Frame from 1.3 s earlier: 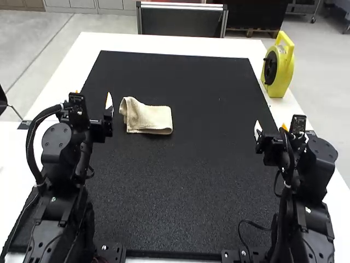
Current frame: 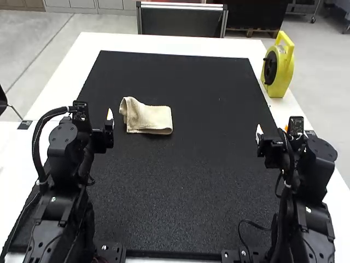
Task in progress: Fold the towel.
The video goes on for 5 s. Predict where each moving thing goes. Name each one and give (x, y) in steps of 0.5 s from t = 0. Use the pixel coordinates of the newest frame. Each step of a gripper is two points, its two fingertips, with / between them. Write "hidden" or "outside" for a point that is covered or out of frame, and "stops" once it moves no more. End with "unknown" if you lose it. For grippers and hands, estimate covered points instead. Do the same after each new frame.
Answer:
robot's right gripper: (261, 125)/(288, 123) (249, 125)/(275, 121) stops

